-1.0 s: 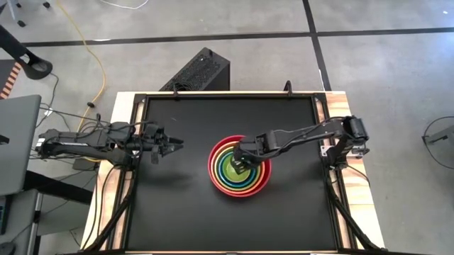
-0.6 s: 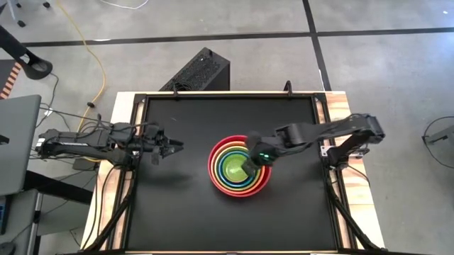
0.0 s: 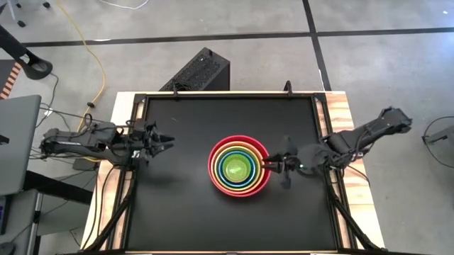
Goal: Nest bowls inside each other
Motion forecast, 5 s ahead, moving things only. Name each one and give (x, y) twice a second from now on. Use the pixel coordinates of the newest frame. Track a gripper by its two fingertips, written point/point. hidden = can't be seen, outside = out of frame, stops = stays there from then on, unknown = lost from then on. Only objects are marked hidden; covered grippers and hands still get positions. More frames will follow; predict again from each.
robot's right gripper: (262, 167)/(263, 160) (277, 157)/(276, 152) (283, 155)/(282, 150) (283, 159)/(281, 154) stops

